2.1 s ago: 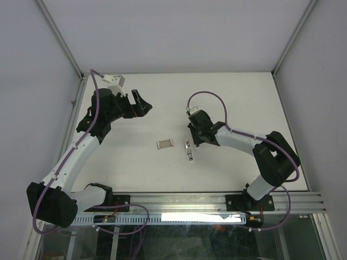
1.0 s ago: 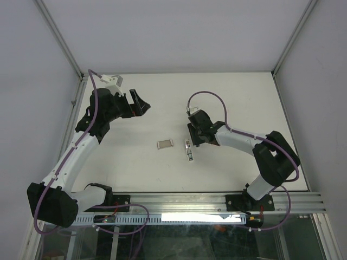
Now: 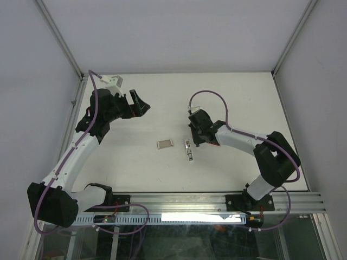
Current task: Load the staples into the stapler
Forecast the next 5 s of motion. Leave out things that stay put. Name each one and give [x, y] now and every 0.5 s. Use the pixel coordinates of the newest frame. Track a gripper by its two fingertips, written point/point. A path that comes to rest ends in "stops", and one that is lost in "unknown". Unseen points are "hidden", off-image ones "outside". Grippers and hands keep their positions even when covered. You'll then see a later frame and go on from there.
robot's left gripper: [133, 108]/[149, 106] [133, 108]/[149, 106] [133, 108]/[149, 106] [133, 108]/[149, 106] [133, 108]/[149, 106] [162, 121]/[176, 123] [179, 136]/[192, 138] [184, 136]/[197, 139] [188, 140]/[200, 144] [186, 142]/[198, 147] [185, 142]/[198, 151]
robot's right gripper: [196, 139]/[197, 139] [196, 140]/[197, 140] [197, 140]/[197, 139] [197, 141]/[198, 141] [197, 141]/[198, 141] [198, 137]/[205, 136] [194, 163]/[199, 161] [190, 164]/[193, 163] stops

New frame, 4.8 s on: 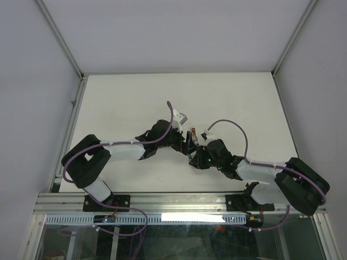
robot's left gripper: [186, 141]/[199, 149] [184, 142]/[198, 152] [186, 146]/[196, 153] [187, 150]/[198, 161] [186, 147]/[199, 157] [181, 136]/[193, 140] [183, 142]/[189, 145] [186, 142]/[189, 144] [181, 142]/[183, 144] [181, 145]/[183, 147] [179, 146]/[189, 157]
robot's right gripper: [190, 162]/[191, 162] [190, 162]/[191, 162] [190, 162]/[191, 162] [191, 162]/[192, 162] [191, 162]/[194, 162] [195, 162]/[199, 161] [198, 159]/[202, 159] [199, 157]/[203, 157] [201, 156]/[205, 156] stops

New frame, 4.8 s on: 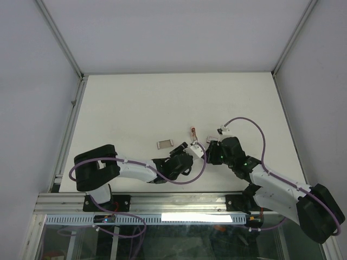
robot's left gripper: [181, 147]/[186, 152] [182, 148]/[194, 165] [183, 141]/[194, 155] [186, 149]/[195, 161] [185, 156]/[195, 170] [185, 159]/[189, 164] [185, 162]/[187, 165] [186, 164]/[189, 167] [187, 161]/[192, 167] stops
robot's right gripper: [202, 155]/[206, 155] [204, 153]/[209, 153] [204, 151]/[210, 151] [205, 150]/[211, 150] [205, 149]/[211, 150] [203, 149]/[212, 150] [198, 152]/[209, 153] [196, 154]/[207, 156] [196, 153]/[207, 156] [196, 153]/[207, 156] [195, 155]/[205, 159]

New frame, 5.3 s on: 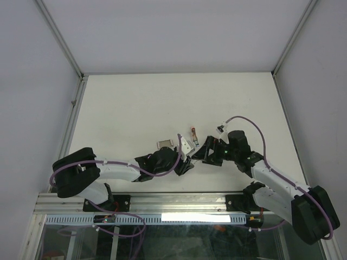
white stapler: [191, 160] [192, 161] [191, 160] hidden hidden hidden hidden [140, 123] stops
pink stapler: [195, 137] [195, 137] [195, 137] [195, 137] [195, 137] [195, 137] [195, 137] [195, 137] [195, 138] [185, 145] [177, 151]
robot's left gripper: [191, 161]/[194, 165] [192, 161]/[194, 165] [190, 162]/[193, 165] [155, 126]/[160, 126] [138, 122]/[142, 121] [134, 125]/[147, 123] [162, 120]/[176, 124] [188, 126]/[197, 132] [195, 132]/[197, 134] [186, 139]/[189, 141] [172, 147]/[176, 147]
robot's right gripper: [192, 157]/[202, 161] [193, 158]/[194, 159] [191, 151]/[200, 154] [200, 144]/[214, 145] [202, 144]/[215, 146] [202, 144]/[215, 146] [203, 143]/[217, 144] [204, 142]/[218, 143] [204, 142]/[218, 143] [204, 144]/[218, 145] [204, 147]/[218, 149]

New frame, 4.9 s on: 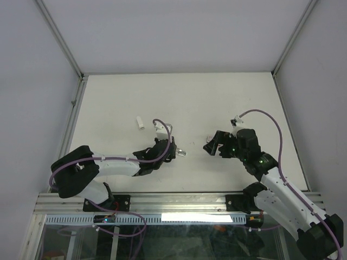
pink stapler: [177, 151] [177, 152] [178, 153] [178, 153] [178, 154] [178, 154] [179, 155] [179, 156] [180, 157] [184, 156] [185, 155]
robot's left gripper: [172, 145]/[176, 146] [168, 147]/[184, 150] [168, 136]/[183, 144] [176, 145]/[187, 155] [176, 149]/[186, 159] [169, 148]/[180, 158] [171, 150]/[176, 155] [172, 152]/[178, 159] [175, 154]/[177, 157] [181, 153]/[183, 156] [184, 152]/[186, 155]
robot's right gripper: [204, 147]/[218, 148] [204, 148]/[218, 150] [204, 148]/[218, 149] [204, 148]/[217, 150] [204, 148]/[217, 150] [199, 150]/[209, 152] [197, 150]/[206, 152] [196, 150]/[205, 152] [197, 150]/[205, 152] [200, 149]/[209, 151] [205, 148]/[214, 149]

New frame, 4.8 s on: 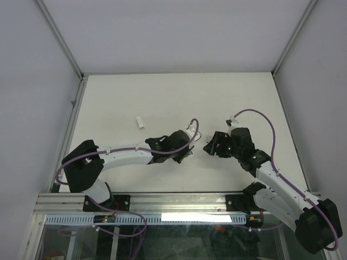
robot's left gripper: [182, 153]/[185, 156] [188, 152]/[191, 155] [182, 155]/[190, 166] [183, 158]/[187, 162] [181, 155]/[187, 160] [182, 155]/[189, 159] [179, 159]/[183, 162] [186, 158]/[189, 162] stops
robot's right gripper: [204, 148]/[214, 149] [206, 148]/[215, 149] [208, 147]/[218, 149] [209, 147]/[219, 148] [209, 147]/[220, 149] [209, 147]/[220, 149] [202, 150]/[215, 152] [190, 150]/[199, 153] [186, 156]/[194, 159] [188, 155]/[191, 157] [189, 154]/[192, 155]

